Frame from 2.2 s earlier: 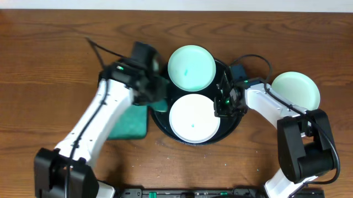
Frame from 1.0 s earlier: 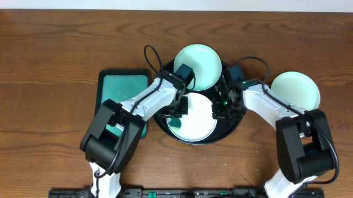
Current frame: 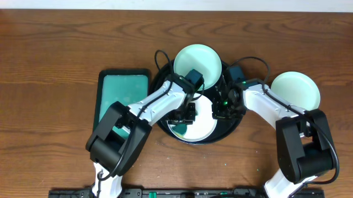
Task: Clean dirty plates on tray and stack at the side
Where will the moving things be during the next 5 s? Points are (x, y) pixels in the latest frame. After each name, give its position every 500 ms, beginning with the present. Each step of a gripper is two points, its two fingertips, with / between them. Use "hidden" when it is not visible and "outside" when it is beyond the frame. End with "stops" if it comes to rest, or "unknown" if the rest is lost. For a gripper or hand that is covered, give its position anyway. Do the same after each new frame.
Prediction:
green and yellow sponge: (180, 128) (183, 129) (184, 129) (184, 129) (185, 127) (199, 120) (205, 123) (188, 118) (179, 115) (193, 120) (187, 122)
robot's left gripper: (180, 122)/(190, 122) (183, 116)/(193, 117) (185, 120)/(195, 122) (184, 121)/(194, 122) (191, 120)/(192, 120) (205, 113)/(206, 113) (211, 118)/(212, 118) (190, 118)/(191, 118) (174, 108)/(175, 108) (207, 117)/(208, 117) (183, 117)/(184, 117)

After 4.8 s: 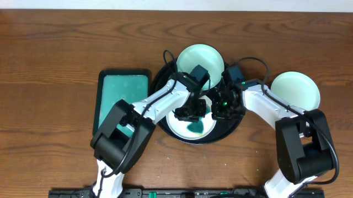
green and yellow sponge: (196, 125) (174, 118) (142, 105) (126, 112) (124, 120) stops
white plate: (191, 115) (191, 115) (191, 115) (191, 115) (190, 111) (189, 105) (141, 73) (115, 65) (114, 67) (116, 66) (136, 63)
robot's left gripper: (198, 119)/(199, 119) (172, 111)/(174, 112) (157, 93)/(159, 93) (115, 112)/(122, 110) (103, 109)/(122, 101) (97, 108)/(119, 98) stops
robot's right gripper: (215, 119)/(215, 119) (215, 119)/(215, 119) (215, 119)/(215, 119) (215, 119)/(215, 119) (214, 117)/(214, 117) (214, 101)/(214, 101) (159, 64)/(159, 64) (139, 51)/(139, 51) (138, 53)/(138, 53) (139, 53)/(139, 53) (156, 56)/(156, 56)

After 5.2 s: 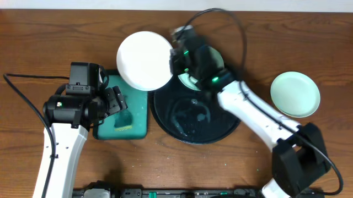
white plate: (146, 61) (203, 74) (260, 86) (294, 93) stops
mint green plate: (200, 67) (200, 67) (200, 67) (200, 67) (200, 67) (199, 87) (199, 88) (197, 98) (191, 106) (186, 112) (186, 112)
robot's left gripper: (96, 108)/(120, 98) (96, 108)/(120, 98) (96, 108)/(120, 98) (96, 108)/(120, 98) (97, 108)/(120, 98) (97, 108)/(120, 98) (97, 108)/(120, 98) (95, 105)/(122, 93) (99, 106)/(122, 96) (114, 115)/(123, 111) (120, 114)/(121, 114)
robot's right gripper: (171, 51)/(171, 51) (279, 76)/(279, 76) (325, 108)/(326, 109) (273, 76)/(280, 79) (218, 68)/(232, 67) (222, 81)/(222, 81) (219, 86)/(229, 85) (221, 98)/(221, 98) (212, 121)/(212, 121) (212, 106)/(217, 107) (215, 101)/(223, 102)

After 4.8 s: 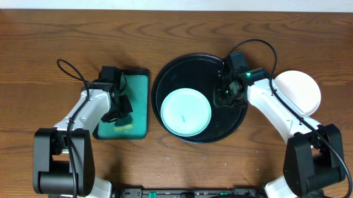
green and yellow sponge: (124, 120) (124, 117) (149, 113) (188, 114) (175, 114) (179, 114) (194, 120) (176, 117) (177, 113) (196, 121) (152, 109)
robot's left gripper: (120, 113)/(122, 112) (119, 111)/(120, 111) (144, 106)/(146, 106) (192, 107)/(193, 107) (177, 111)/(178, 111) (179, 106)/(180, 106) (204, 117)/(205, 117) (167, 112)/(168, 112) (178, 105)/(180, 106) (201, 116)/(202, 116) (153, 101)/(155, 101)
robot's right gripper: (215, 102)/(222, 102) (214, 100)/(225, 100) (208, 106)/(208, 106) (208, 108)/(208, 108) (208, 110)/(208, 110) (208, 110)/(208, 110) stops

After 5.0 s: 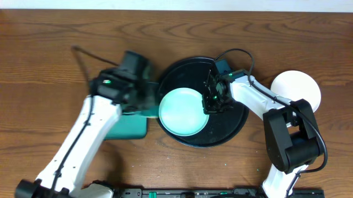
green and yellow sponge: (149, 108) (137, 113) (125, 117) stops
mint green plate: (184, 112) (184, 112) (185, 112) (165, 67) (124, 66) (117, 61) (117, 53) (117, 50) (118, 50) (127, 63) (125, 58)
robot's left gripper: (147, 100)/(148, 100) (119, 106)/(124, 104) (102, 103)/(124, 94) (96, 102)/(120, 92) stops
robot's right gripper: (207, 113)/(207, 113) (207, 113)/(207, 113) (209, 111)/(209, 111) (197, 58)/(197, 58) (146, 49)/(146, 49) (140, 45)/(140, 45) (142, 38)/(142, 38) (143, 36)/(143, 36) (143, 36)/(143, 36) (147, 45)/(147, 45) (145, 41)/(145, 41)

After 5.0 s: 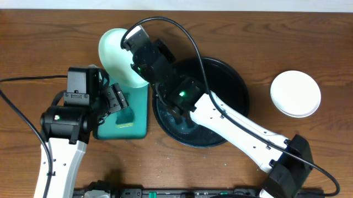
mint green plate: (125, 58) (194, 63) (263, 68) (292, 78) (295, 91) stops
robot's left gripper: (96, 102)/(120, 92) (96, 102)/(120, 92) (96, 102)/(120, 92) (96, 102)/(120, 92) (96, 102)/(120, 92) (96, 102)/(120, 92) (96, 102)/(120, 92) (96, 102)/(120, 92) (96, 102)/(120, 92) (96, 102)/(120, 92) (75, 97)/(102, 89)
robot's right gripper: (145, 41)/(145, 41) (156, 38)/(156, 38) (281, 67)/(281, 67) (334, 107)/(334, 107) (294, 77)/(301, 84) (213, 103)/(232, 91) (214, 101)/(234, 79) (228, 138)/(253, 117) (224, 130)/(249, 112) stops

